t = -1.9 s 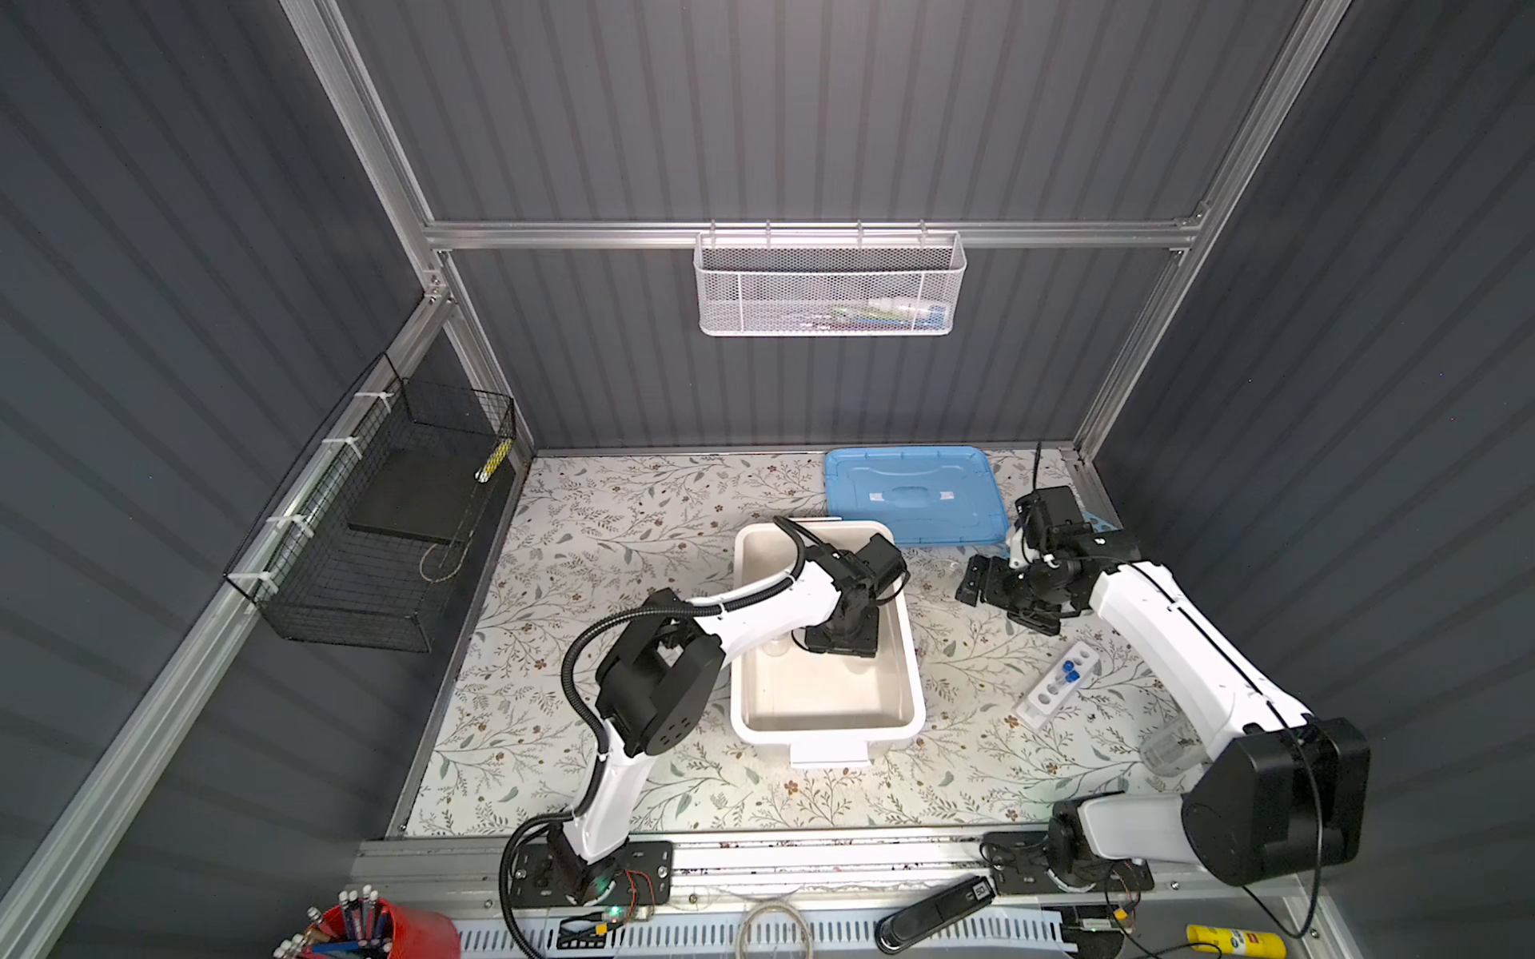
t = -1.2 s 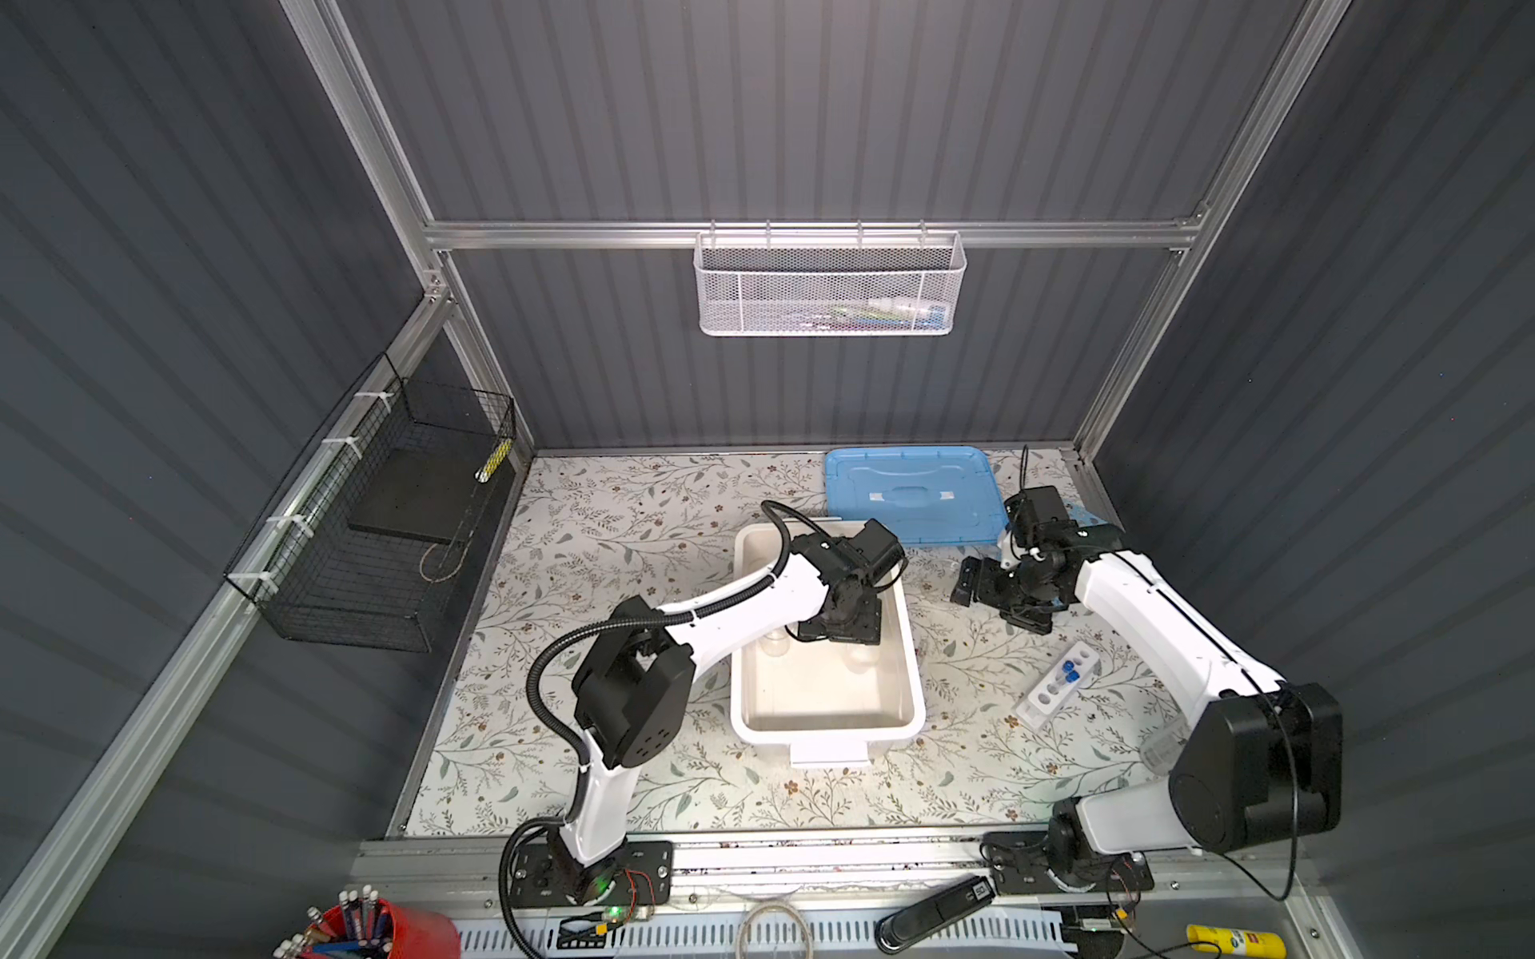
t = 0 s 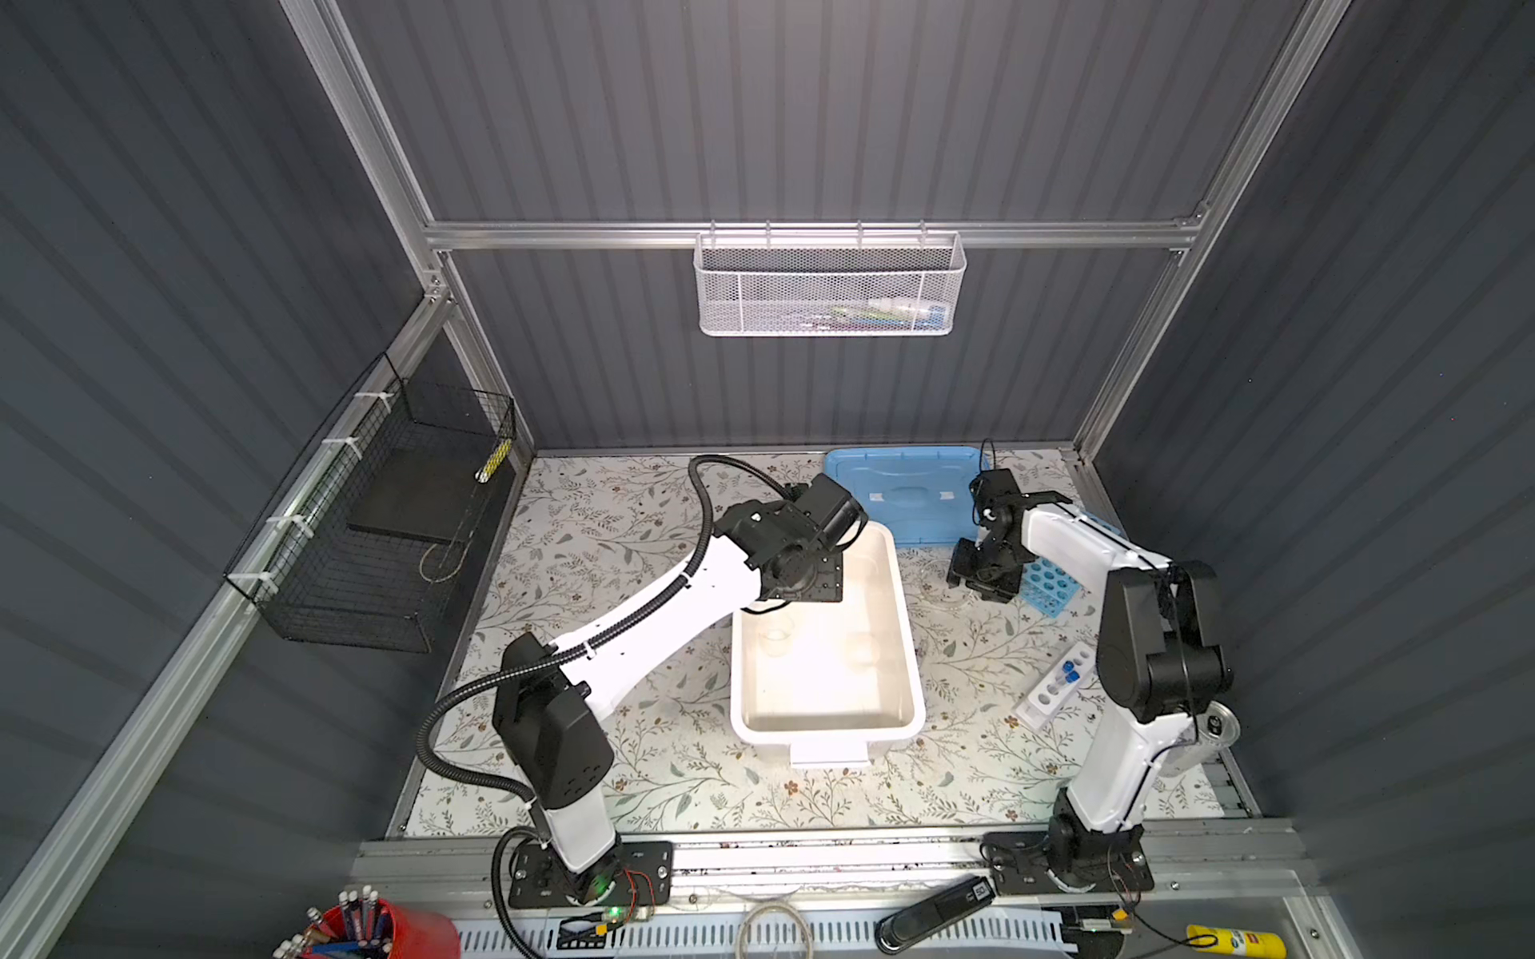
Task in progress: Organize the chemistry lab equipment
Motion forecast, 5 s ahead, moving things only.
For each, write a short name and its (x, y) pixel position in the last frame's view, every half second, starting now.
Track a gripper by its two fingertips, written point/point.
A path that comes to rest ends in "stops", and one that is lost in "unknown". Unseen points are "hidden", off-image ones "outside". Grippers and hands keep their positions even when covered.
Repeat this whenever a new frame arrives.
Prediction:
clear petri dish: (952, 583) (952, 583) (952, 583) (952, 575) (952, 568) (944, 540) (927, 514) (872, 533) (827, 562) (822, 587) (818, 599)
robot's left gripper: (777, 581)/(827, 582) (768, 569)/(818, 570) (773, 565)/(822, 565) (771, 565)/(820, 565) (770, 567)/(819, 566) (759, 559)/(809, 558) (705, 512)/(752, 505) (681, 523)/(726, 515) (668, 536)/(715, 527) (662, 547)/(710, 539) (655, 552)/(705, 544)
robot's right gripper: (951, 585)/(982, 596) (953, 596)/(973, 603) (959, 596)/(970, 600) (964, 597)/(965, 597) (970, 581)/(972, 581) (979, 564)/(981, 565) (961, 529)/(963, 530) (875, 520)/(877, 521) (861, 575)/(862, 575) (856, 595)/(857, 595) (850, 602)/(852, 602)

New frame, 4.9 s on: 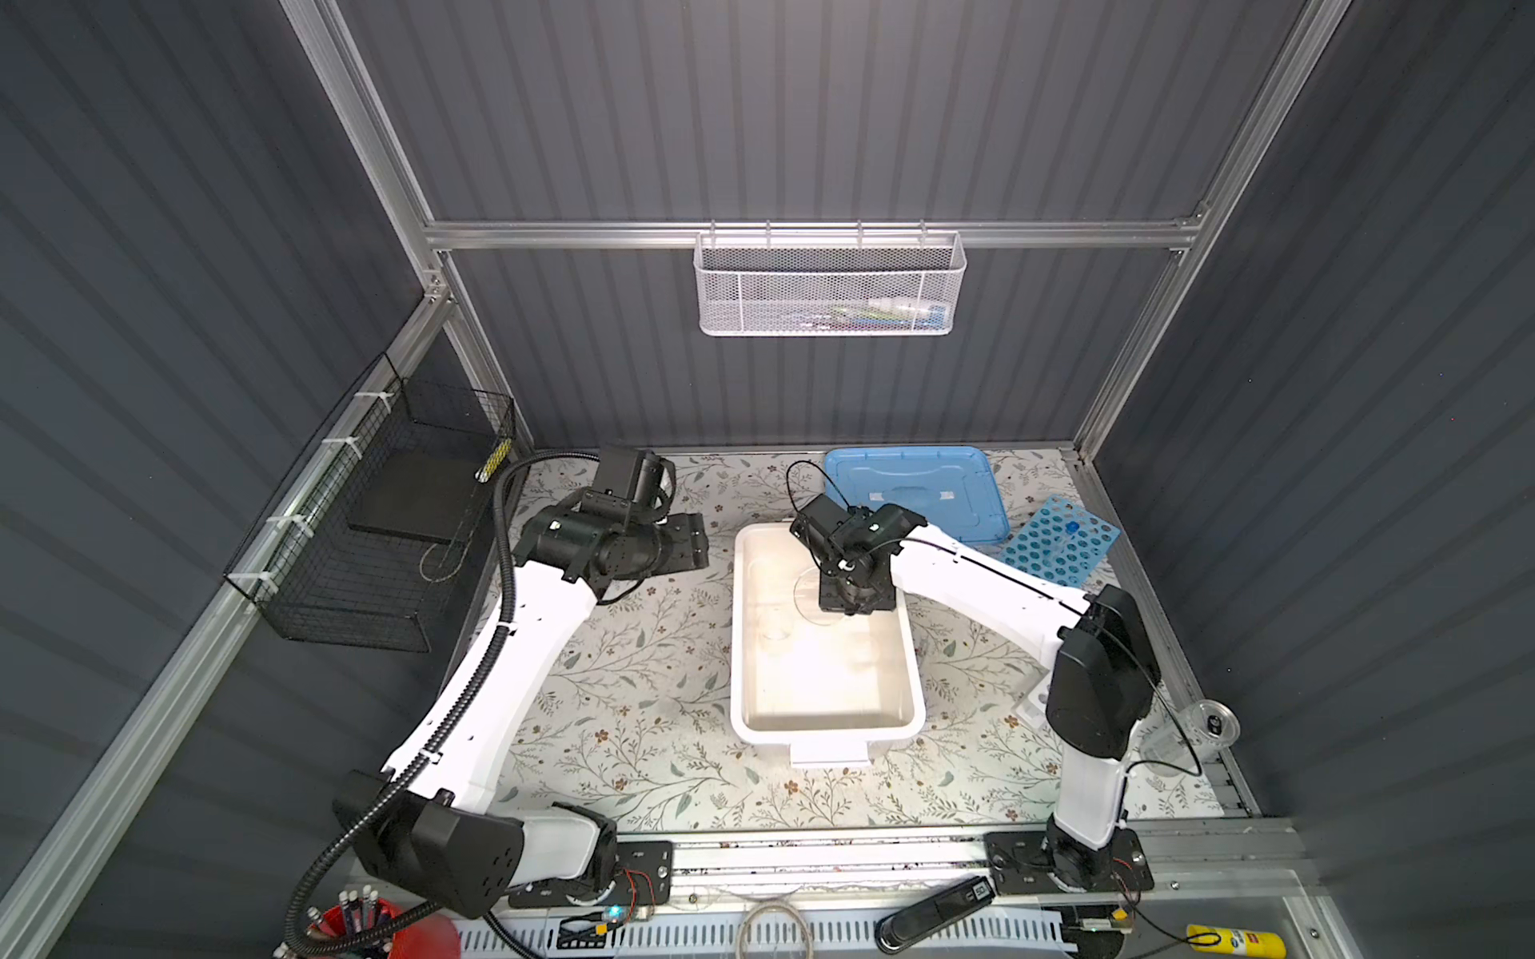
clear petri dish: (818, 597) (818, 607) (820, 607) (819, 611) (819, 616) (818, 621) stops
robot's left gripper: (656, 552)/(705, 544) (654, 555)/(704, 548) (654, 556)/(704, 550) (654, 556)/(704, 550) (653, 557)/(703, 550) (652, 559)/(702, 553) (652, 561)/(702, 554) (652, 561)/(703, 555) (656, 562)/(706, 556) (679, 564)/(727, 558) (745, 573)/(795, 574)
robot's right gripper: (851, 600)/(853, 600) (851, 608)/(853, 608) (853, 606)/(855, 606) (851, 611)/(853, 611) (850, 618)/(852, 618) (848, 618)/(853, 618) (846, 618)/(854, 619) (844, 617)/(859, 618) (831, 580)/(857, 583) (938, 598)/(969, 607) (960, 661)/(988, 673)

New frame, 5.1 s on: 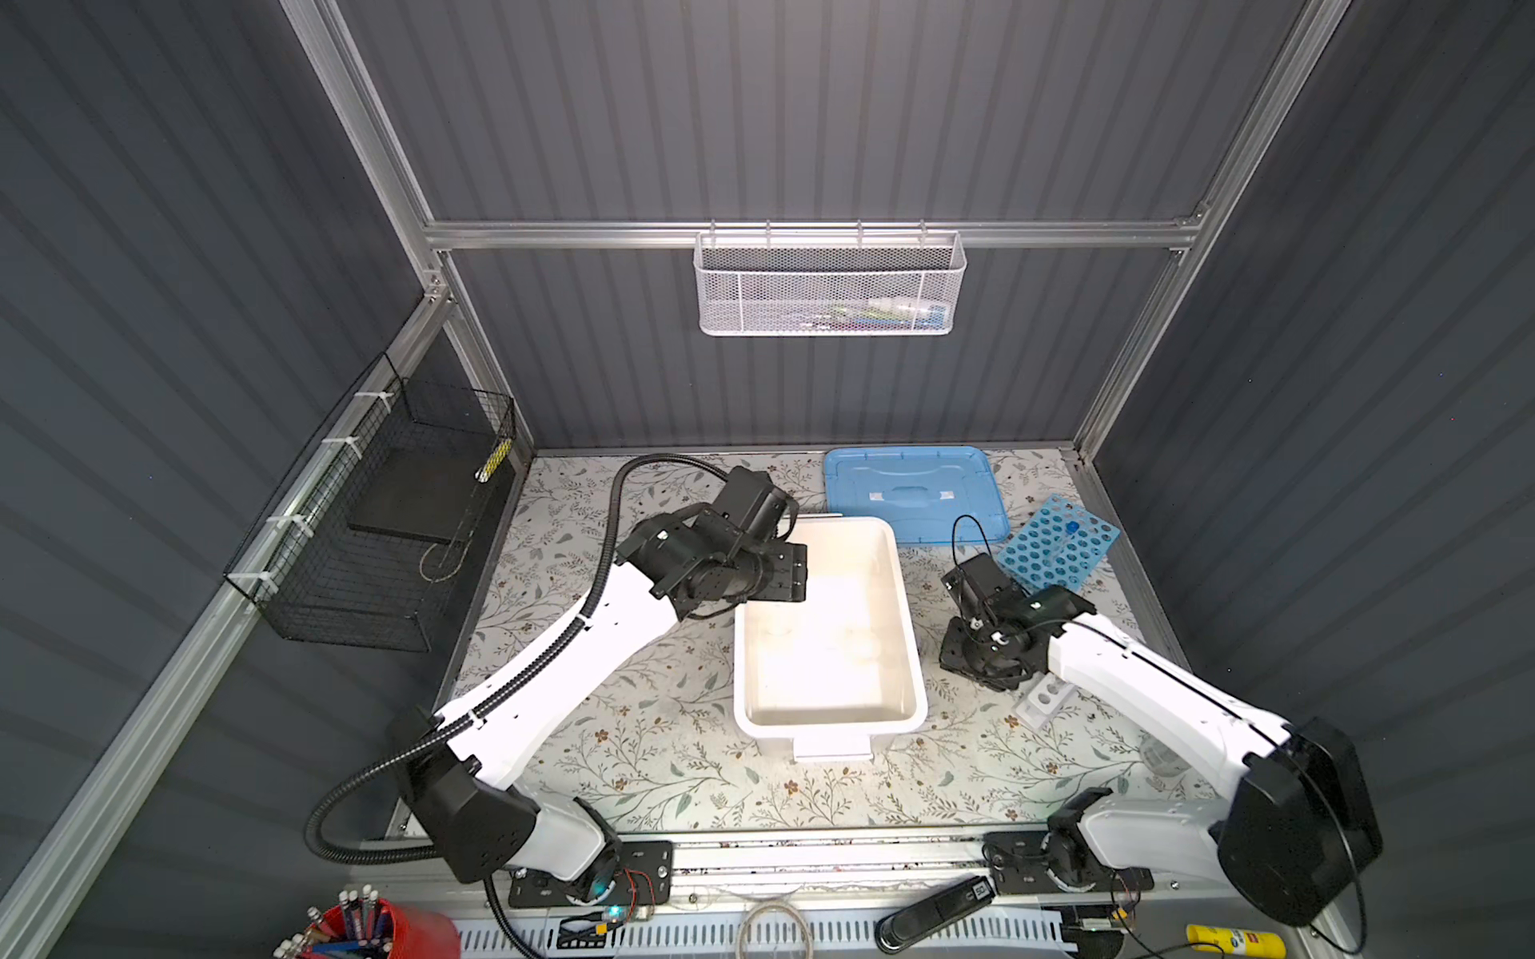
clear plastic dropper: (940, 674) (940, 674) (940, 674) (940, 674) (939, 667) (932, 636) (926, 604) (883, 590) (866, 583) (863, 588) (858, 600)
robot's left gripper: (755, 575)/(806, 577) (769, 584)/(820, 587) (766, 592)/(816, 595) (764, 592)/(814, 594) (763, 591)/(813, 594) (786, 559)/(836, 560) (834, 550)/(879, 548) (843, 568)/(882, 565) (848, 569)/(882, 565) (857, 568)/(877, 566) (865, 571)/(871, 570)
robot's right gripper: (949, 660)/(976, 671) (919, 657)/(943, 666) (911, 657)/(931, 664) (916, 659)/(925, 662) (928, 657)/(930, 658) (969, 561)/(971, 562) (931, 531)/(934, 532) (884, 518)/(886, 519) (867, 511)/(869, 512) (864, 515)/(866, 515) (859, 527)/(862, 528)

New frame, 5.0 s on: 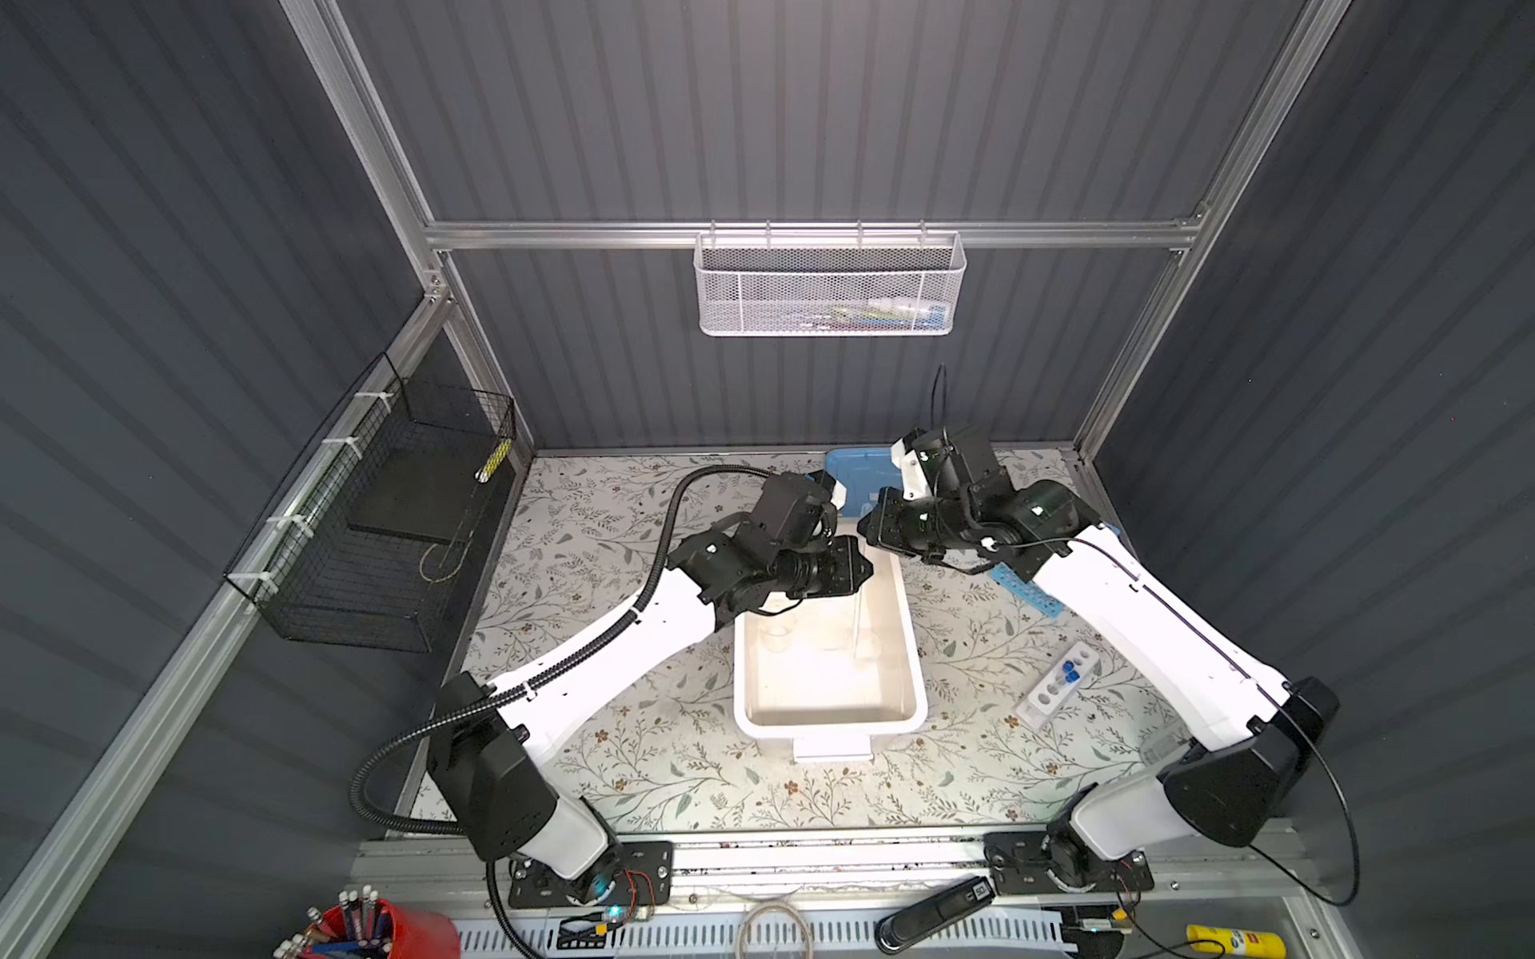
clear plastic dropper: (859, 599) (850, 603) (818, 620) (797, 637) (806, 623) (805, 620) (800, 628) (789, 643) (789, 643) (801, 642) (812, 659)
robot's left gripper: (865, 570)/(872, 570) (862, 580)/(863, 580) (826, 602)/(827, 602) (811, 613)/(812, 613) (817, 602)/(819, 602) (814, 601)/(815, 601) (807, 608)/(808, 608) (794, 625)/(795, 625) (793, 624)/(794, 624) (804, 624)/(805, 624) (819, 641)/(820, 641)
robot's right gripper: (859, 527)/(862, 528) (858, 523)/(881, 531) (914, 485)/(949, 502) (918, 485)/(954, 499) (933, 459)/(968, 475) (931, 451)/(966, 467) (929, 468)/(963, 484) stops

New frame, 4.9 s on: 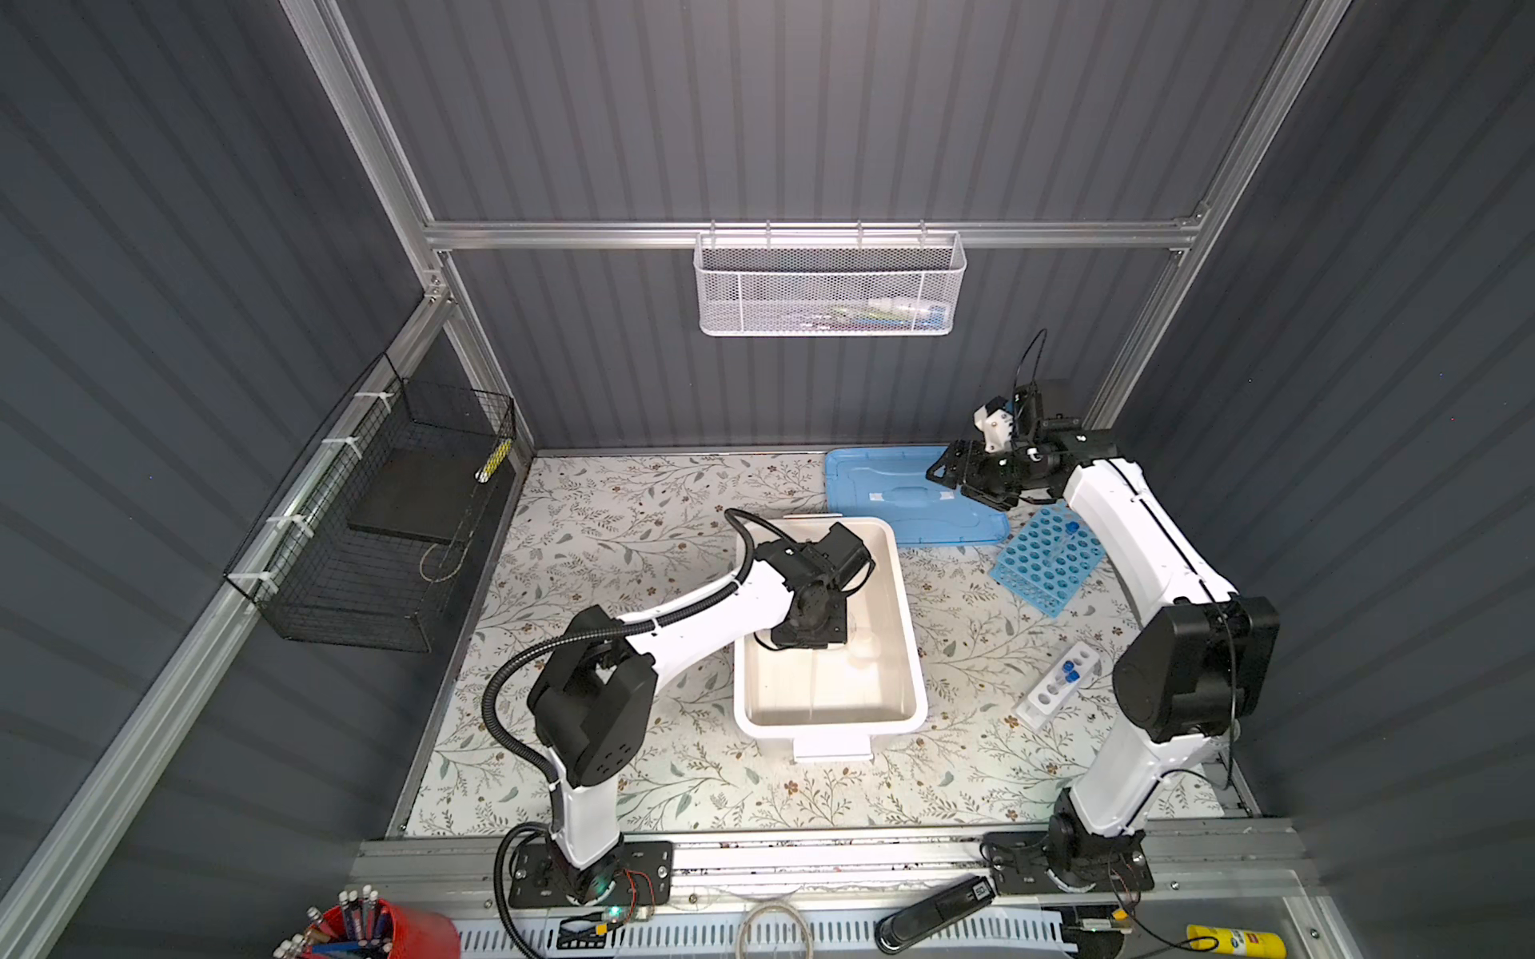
robot's left gripper: (818, 640)/(819, 640) (811, 657)/(812, 657) (801, 663)/(803, 663) (799, 664)/(806, 664) (800, 649)/(811, 649) (800, 617)/(823, 617) (789, 605)/(820, 606) (784, 629)/(807, 631) (789, 636)/(807, 637) (786, 652)/(801, 653) (778, 649)/(793, 649)
robot's right gripper: (928, 475)/(960, 490) (927, 475)/(960, 490) (927, 476)/(960, 492) (927, 476)/(960, 492) (927, 477)/(960, 492) (930, 510)/(964, 525) (931, 557)/(966, 571) stops

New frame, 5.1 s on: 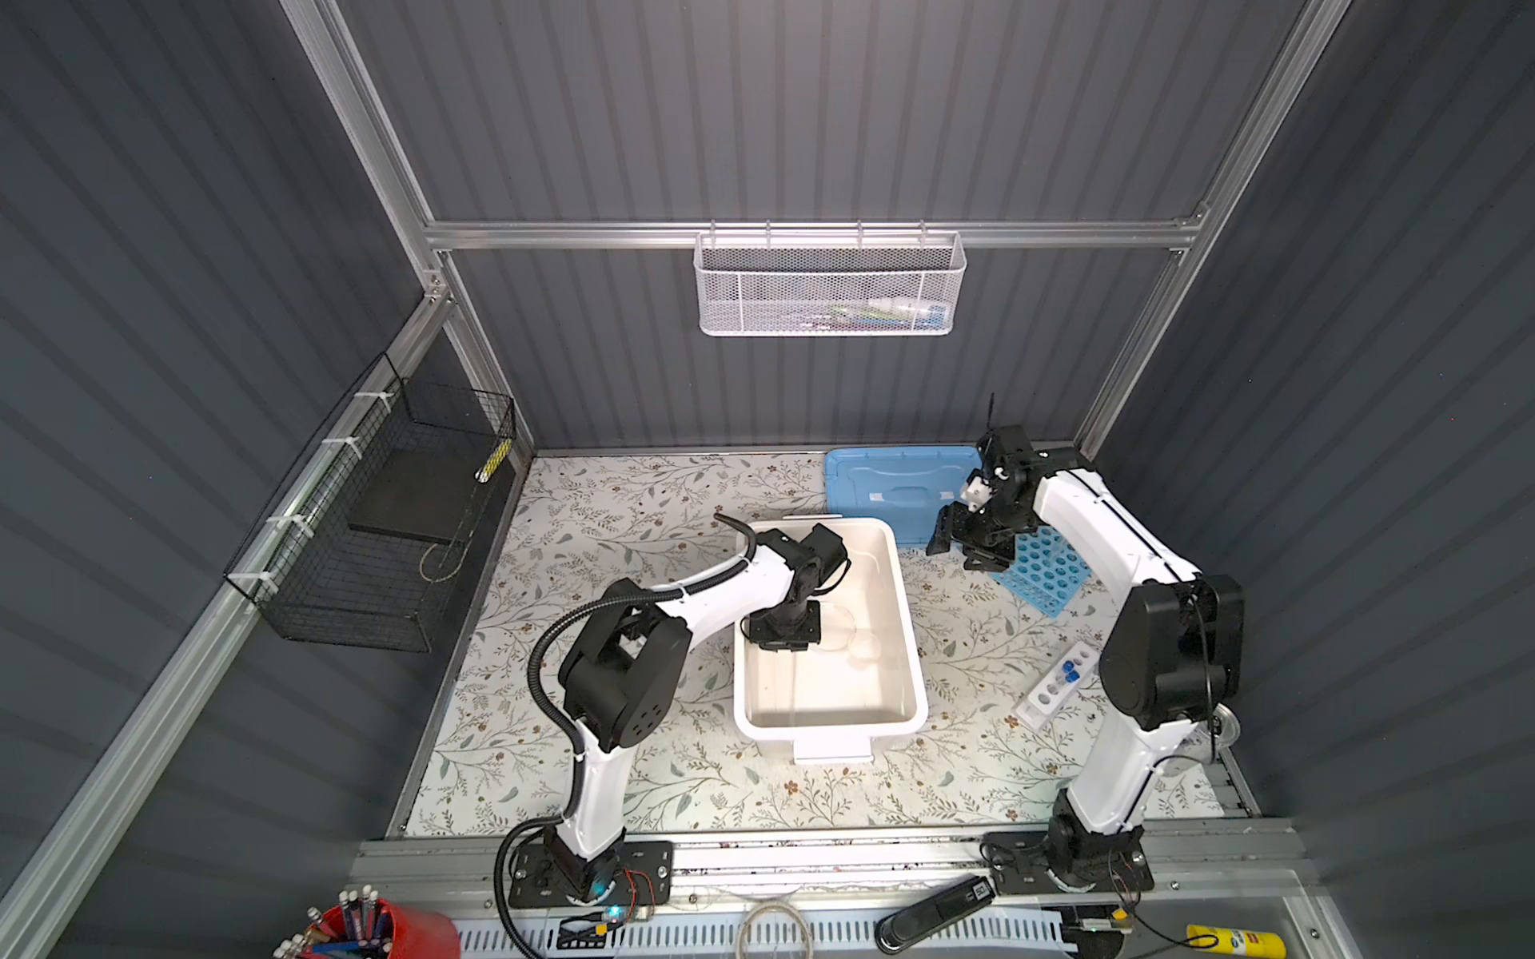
thin clear rod: (928, 659) (928, 659) (928, 659) (928, 659) (928, 659) (928, 659) (928, 659) (928, 659) (930, 656) (938, 638) (947, 620)
robot's left gripper: (777, 648)/(791, 648) (782, 637)/(795, 637) (779, 633)/(792, 633) (782, 632)/(799, 632) (799, 636)/(818, 638) (781, 619)/(804, 621) (762, 623)/(785, 625) stops
robot's right gripper: (927, 552)/(962, 566) (924, 544)/(960, 558) (924, 545)/(959, 558) (926, 580)/(958, 592) (898, 615)/(924, 624) (888, 628)/(908, 635) (895, 635)/(907, 639) (906, 642)/(912, 644) (910, 641)/(913, 642) (930, 637)/(933, 638) (948, 606)/(951, 606)

